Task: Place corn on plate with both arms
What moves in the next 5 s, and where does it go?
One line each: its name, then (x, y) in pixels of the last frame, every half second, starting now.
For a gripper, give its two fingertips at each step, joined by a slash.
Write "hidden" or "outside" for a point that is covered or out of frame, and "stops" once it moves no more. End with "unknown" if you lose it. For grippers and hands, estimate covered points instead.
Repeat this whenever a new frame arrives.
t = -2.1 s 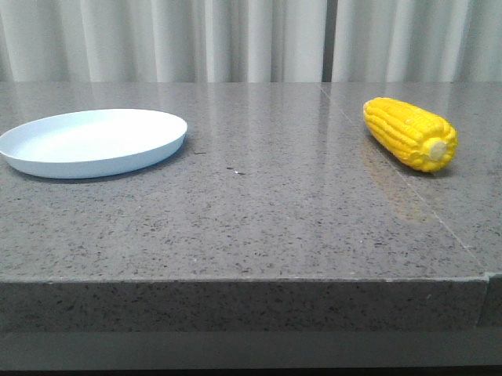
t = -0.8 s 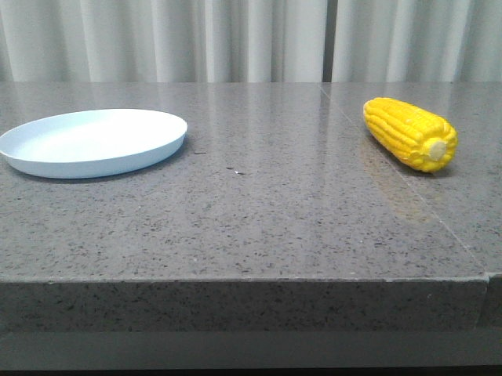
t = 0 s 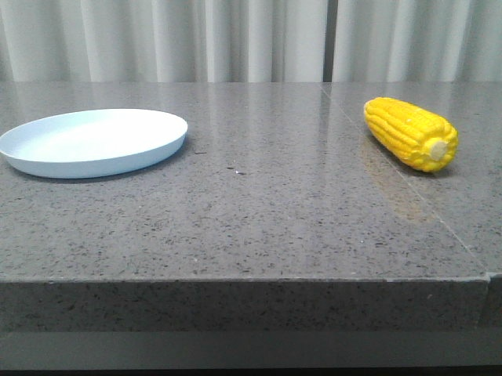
light blue plate: (93, 143) (93, 143) (93, 143) (93, 143) (93, 143) (93, 143) (93, 143) (131, 106) (183, 78) (239, 137) (241, 150)
left gripper: outside outside outside outside outside outside (22, 147)/(11, 151) (60, 103)/(49, 106) (111, 65)/(100, 68) (166, 116)/(154, 119) (163, 97)/(136, 105)

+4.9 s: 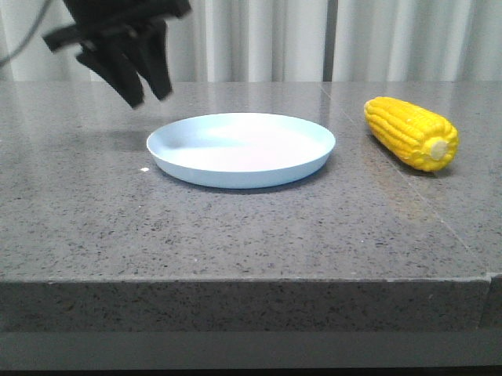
yellow corn cob: (411, 134) (411, 134) (411, 134) (411, 134) (411, 134) (411, 134) (411, 134) (411, 134) (415, 130) (423, 122) (334, 49)
right gripper: outside outside outside outside outside outside outside (428, 56)/(500, 64) (395, 102)/(460, 105) (392, 129)/(448, 119) (301, 60)/(358, 48)

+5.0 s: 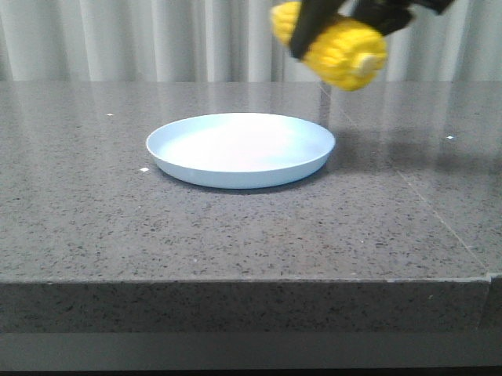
yellow corn cob: (329, 45) (260, 113) (261, 131) stops
right gripper: (296, 56)/(354, 44) (229, 123)/(283, 114) (224, 141)/(285, 131) (272, 84)/(333, 73) (320, 27)/(381, 13) outside outside outside outside outside outside

